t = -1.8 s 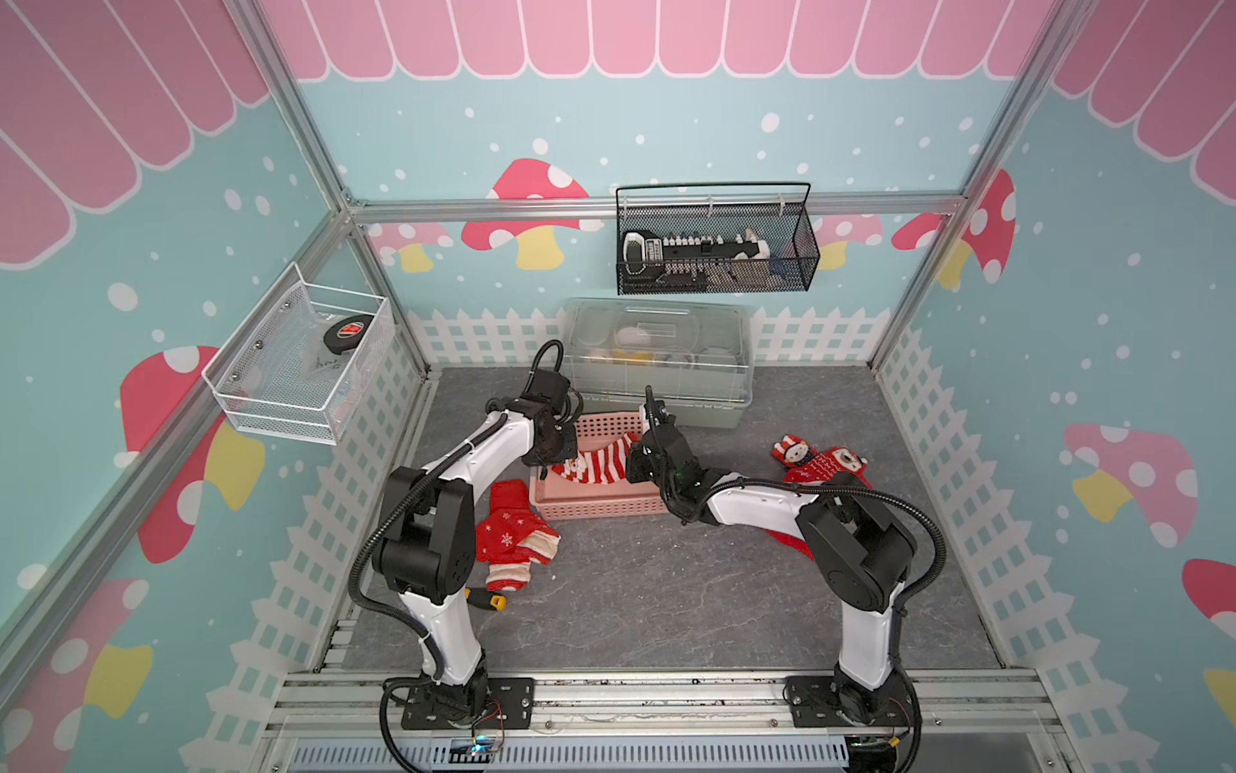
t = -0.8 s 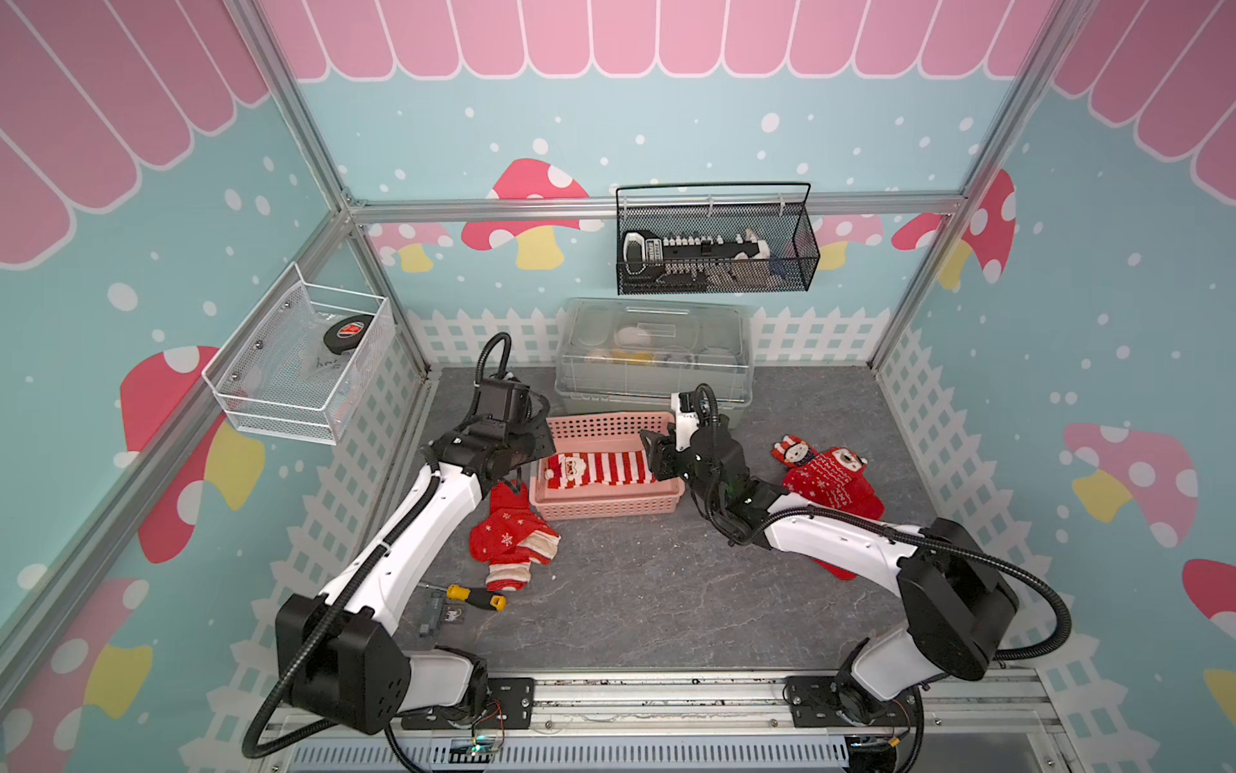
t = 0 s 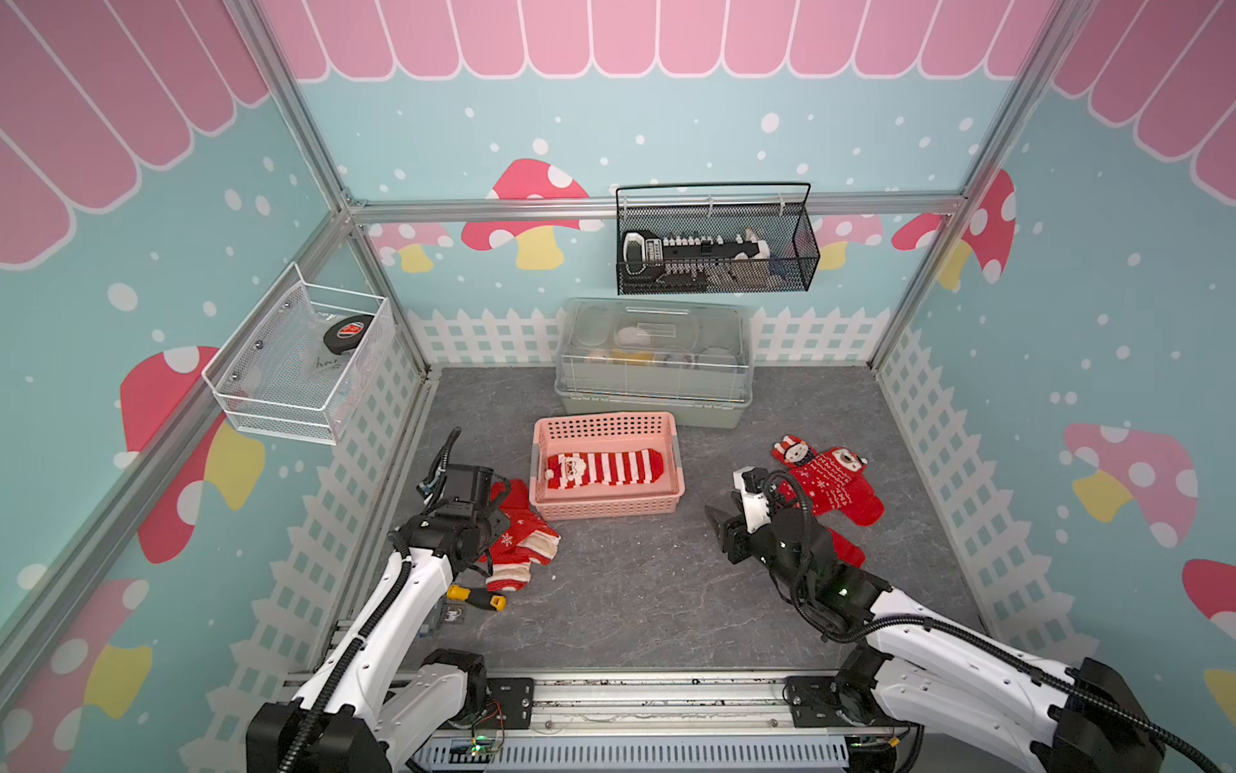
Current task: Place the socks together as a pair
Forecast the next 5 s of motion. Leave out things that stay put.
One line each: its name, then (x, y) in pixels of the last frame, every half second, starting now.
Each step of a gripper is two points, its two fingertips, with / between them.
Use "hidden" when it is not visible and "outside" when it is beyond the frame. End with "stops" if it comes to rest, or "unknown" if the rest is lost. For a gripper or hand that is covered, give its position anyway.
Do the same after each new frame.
red Santa snowflake sock: (514, 535) (514, 535) (514, 535) (514, 535) (514, 535) (514, 531) (495, 506) (542, 488) (667, 514) (657, 542) (623, 574)
left gripper: (487, 539)/(508, 520) (475, 560)/(492, 539) (475, 560)/(492, 541) (483, 553)/(489, 545) (483, 551)/(487, 547) (477, 535)/(481, 531) (479, 481)/(482, 477) (539, 459)/(543, 454) (671, 489)/(673, 483) (624, 525)/(626, 519) (584, 561)/(586, 555)
right gripper: (728, 543)/(705, 506) (744, 566)/(720, 526) (740, 566)/(717, 527) (740, 566)/(715, 528) (740, 566)/(715, 528) (740, 566)/(715, 528) (740, 565)/(715, 527) (746, 563)/(723, 523) (756, 559)/(739, 516) (759, 560)/(744, 520) (732, 577)/(715, 542)

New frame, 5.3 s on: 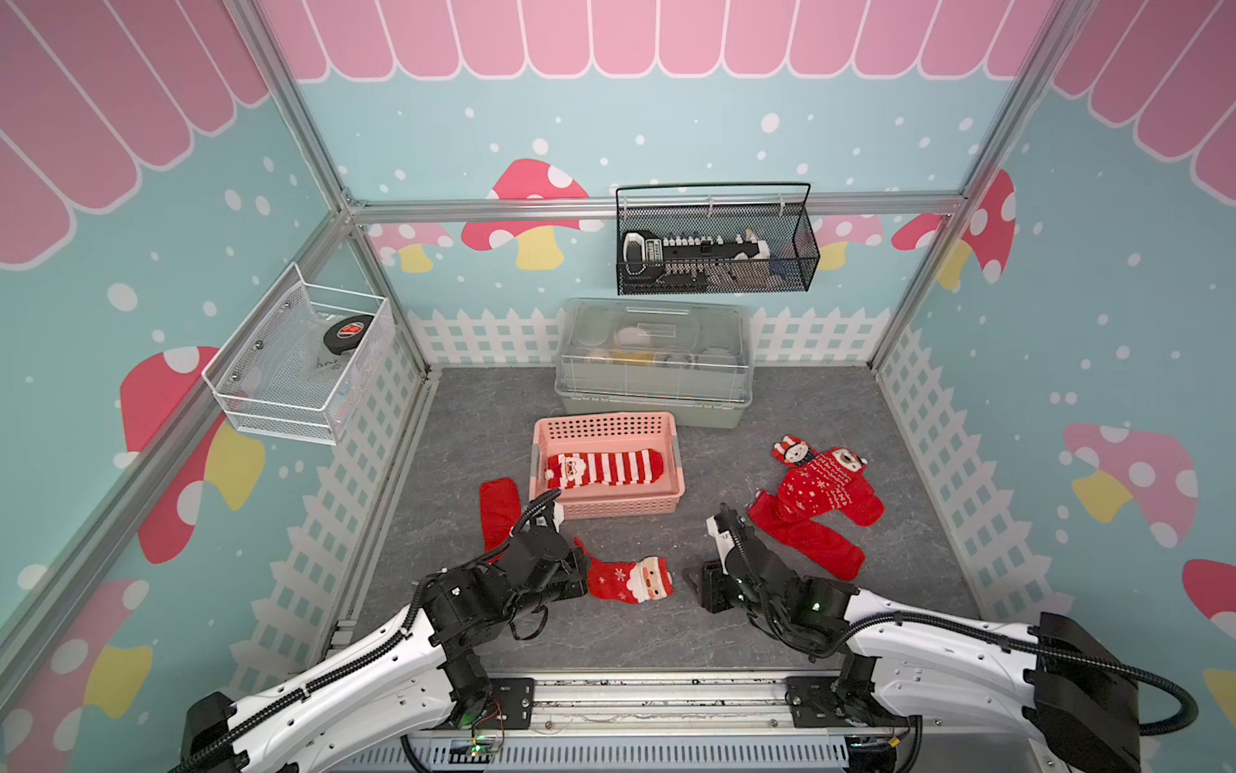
red Santa snowflake sock: (622, 578) (620, 582) (620, 584) (623, 571) (636, 552) (665, 538) (667, 569) (664, 564) (661, 570) (627, 551) (657, 544)
left gripper: (579, 568)/(581, 562) (577, 578)/(579, 572) (577, 589)/(583, 568) (571, 578)/(581, 548) (568, 564)/(585, 525) (578, 551)/(601, 509) (592, 560)/(609, 538) (635, 558)/(649, 535) (645, 553)/(651, 547) (629, 521)/(632, 515) (646, 514)/(647, 507)
right gripper: (703, 599)/(684, 570) (672, 597)/(664, 572) (668, 584)/(666, 576) (675, 562)/(673, 555) (680, 540)/(678, 532) (680, 524)/(679, 516) (678, 535)/(680, 528) (672, 535)/(674, 528) (674, 560)/(668, 528) (720, 558)/(702, 507) (754, 559)/(742, 504)

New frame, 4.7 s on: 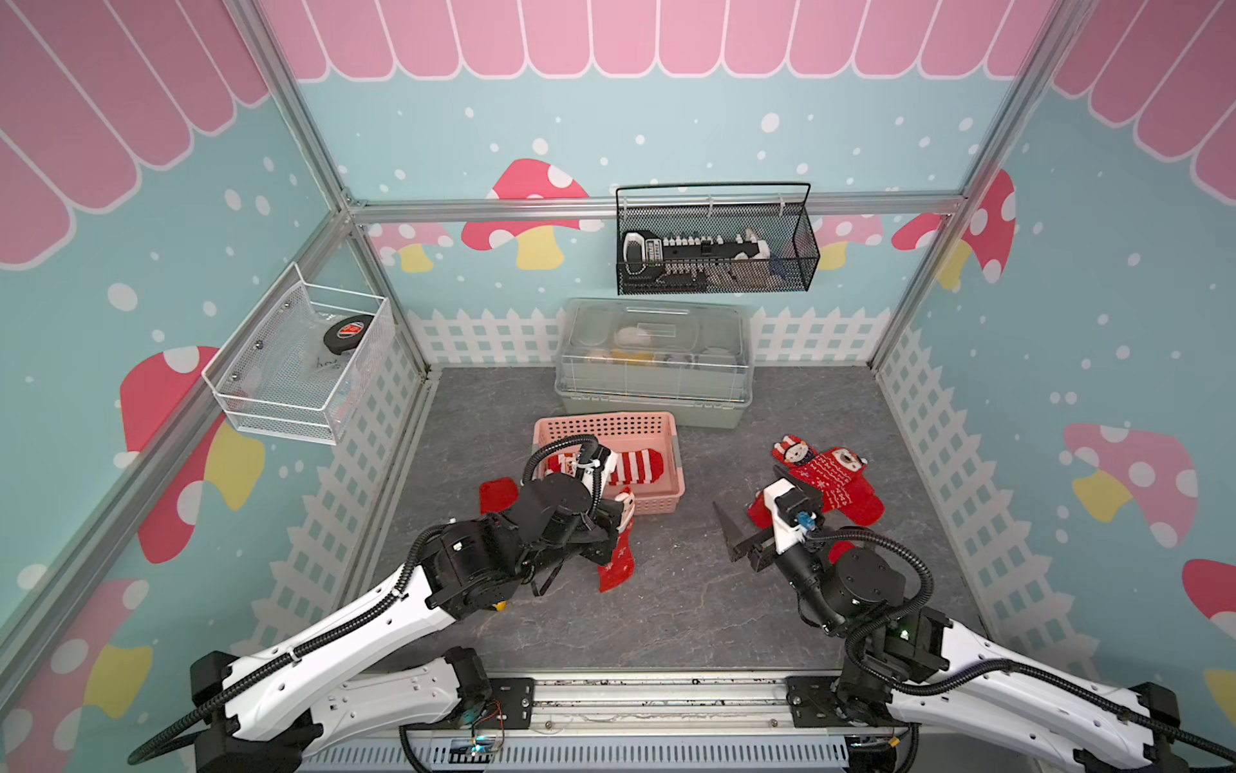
red Santa snowflake sock: (616, 545) (678, 543) (618, 593) (616, 593) (616, 593) (616, 593) (617, 593) (623, 588) (629, 583) stops
left gripper: (624, 510)/(626, 504) (656, 516)/(658, 508) (577, 593)/(579, 587) (572, 593)/(574, 587) (574, 593)/(575, 587) (574, 593)/(576, 587) (572, 593)/(577, 585) (560, 591)/(572, 580) (547, 589)/(567, 575) (536, 587)/(559, 572) (527, 585)/(546, 572)
right gripper: (736, 557)/(713, 501) (763, 560)/(756, 506) (736, 574)/(722, 524) (719, 592)/(701, 552) (685, 607)/(674, 574) (672, 606)/(663, 579) (674, 596)/(672, 587) (692, 590)/(685, 569) (710, 584)/(698, 551) (725, 580)/(708, 539) (731, 580)/(713, 537)

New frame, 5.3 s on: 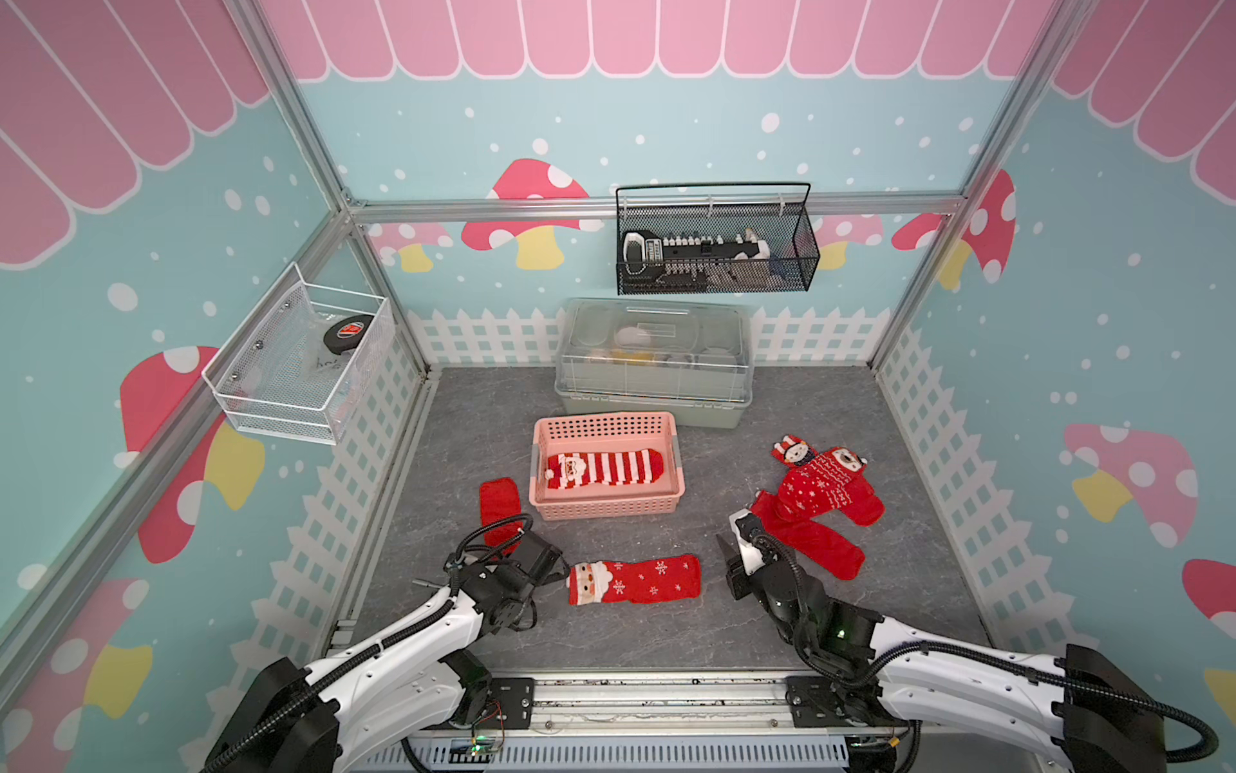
red Santa snowflake sock: (502, 533) (503, 529) (518, 524) (542, 515) (558, 522) (581, 518) (606, 519) (631, 531) (647, 546) stops
left gripper: (521, 584)/(537, 572) (531, 562)/(537, 556) (535, 516)/(540, 510) (538, 495)/(541, 489) (547, 497)/(548, 491) (560, 501)/(562, 493) (570, 494)/(548, 476) (594, 506)/(569, 488) (620, 526)/(603, 503) (632, 531)/(618, 501) (639, 526)/(631, 508)
right gripper: (736, 580)/(717, 535) (733, 582)/(712, 538) (724, 593)/(699, 553) (679, 579)/(646, 543) (626, 555)/(595, 531) (591, 531)/(568, 504) (612, 516)/(604, 503) (632, 516)/(630, 508) (643, 523)/(641, 515) stops

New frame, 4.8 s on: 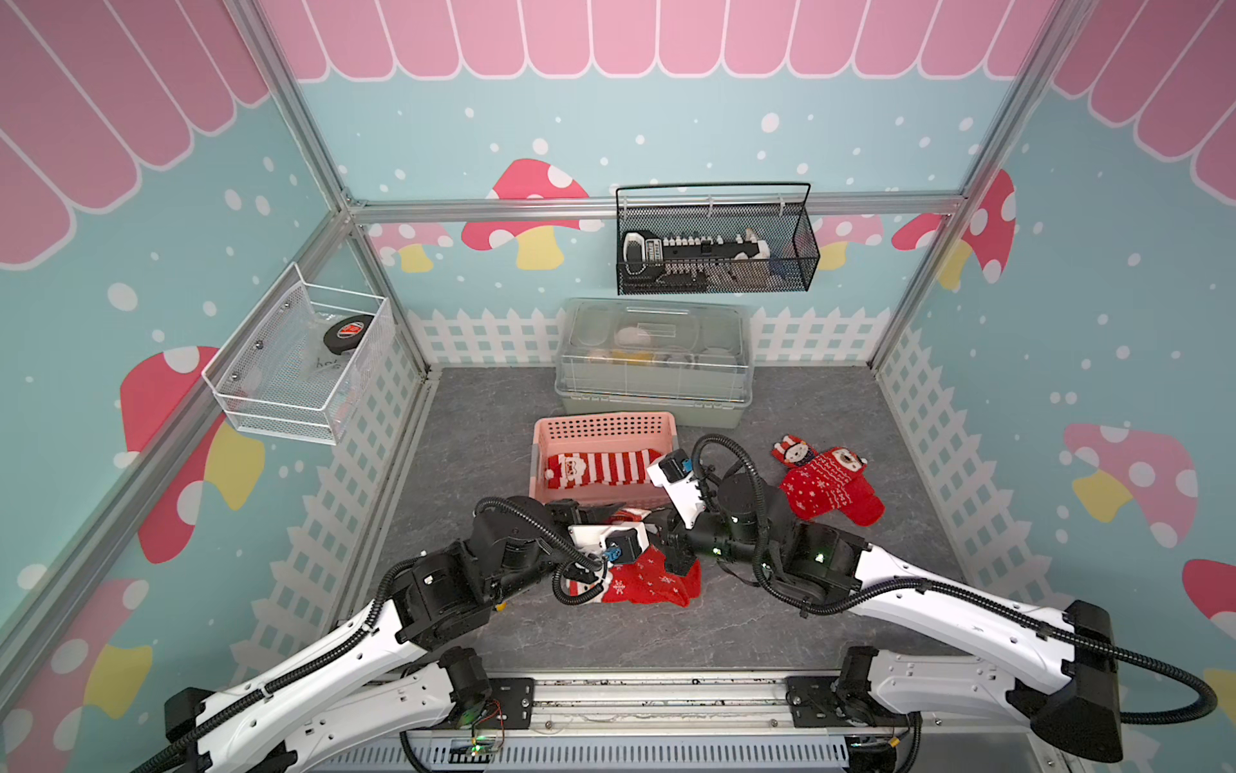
red Santa snowflake sock: (651, 553) (651, 551) (661, 528) (653, 508) (659, 523) (689, 533) (635, 572) stops
left gripper: (635, 530)/(624, 504) (645, 522)/(641, 514) (647, 518)/(645, 512) (626, 510)/(628, 504) (655, 506)/(657, 500) (659, 522)/(661, 516) (589, 578)/(591, 572) stops
right gripper: (647, 524)/(645, 516) (657, 526)/(653, 516) (666, 543)/(651, 520) (695, 539)/(680, 506) (732, 564)/(715, 527) (753, 582)/(738, 547) (730, 582)/(713, 551) (707, 584)/(693, 555) (691, 570)/(689, 562) stops

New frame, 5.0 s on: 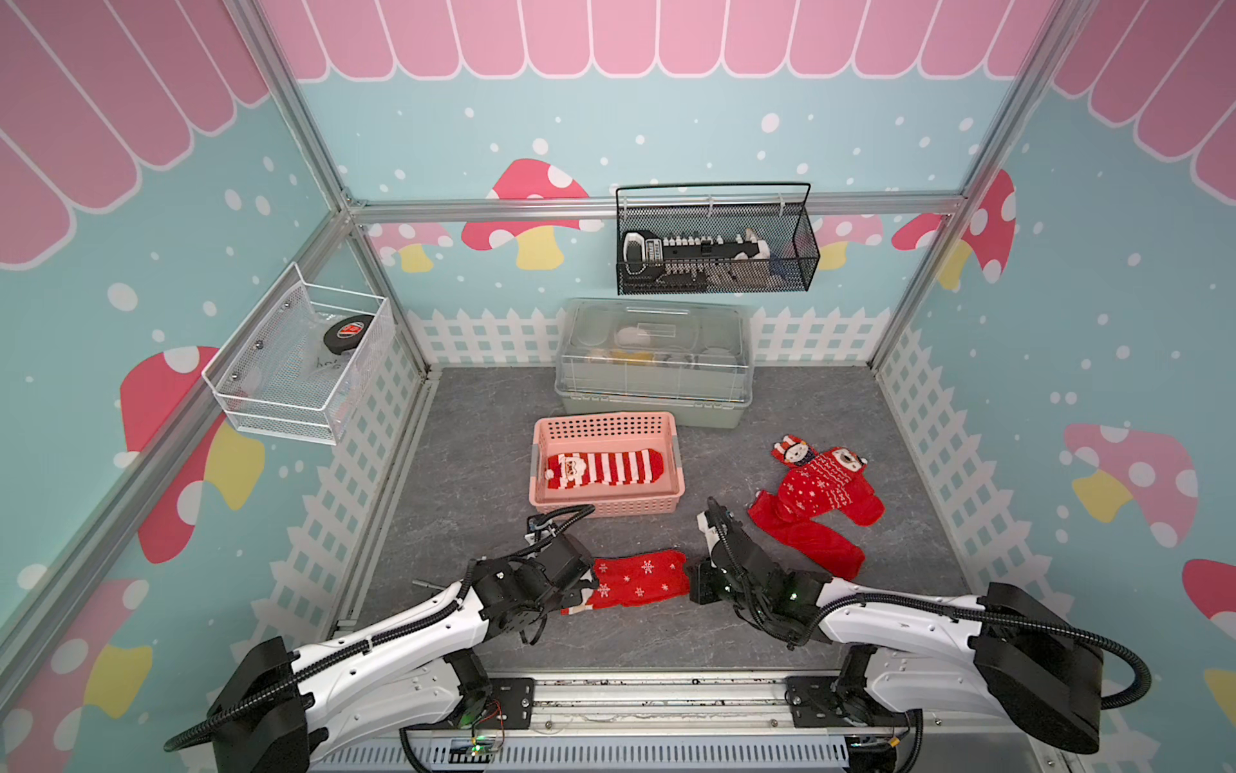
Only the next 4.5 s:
red Santa snowflake sock: (628, 582) (628, 582) (628, 582) (628, 582) (631, 582) (640, 582) (645, 580) (641, 545) (628, 463) (614, 439)
red Santa snowflake sock: (631, 578) (630, 582) (630, 582) (628, 582) (631, 581) (640, 580) (645, 577) (641, 542) (628, 461) (614, 437)
left gripper: (589, 584)/(591, 578) (587, 589)/(589, 584) (583, 589)/(585, 584) (581, 597)/(583, 582) (574, 603)/(575, 578) (580, 598)/(581, 579) (589, 588)/(591, 581) (588, 555)/(590, 549) (579, 473)/(581, 468) (569, 440)/(572, 434)
right gripper: (689, 574)/(688, 566) (686, 576)/(682, 568) (688, 589)/(672, 572) (680, 593)/(668, 572) (689, 591)/(684, 568) (703, 585)/(698, 570) (706, 577)/(704, 570) (704, 540)/(701, 532) (688, 460)/(684, 452) (663, 436)/(662, 428)

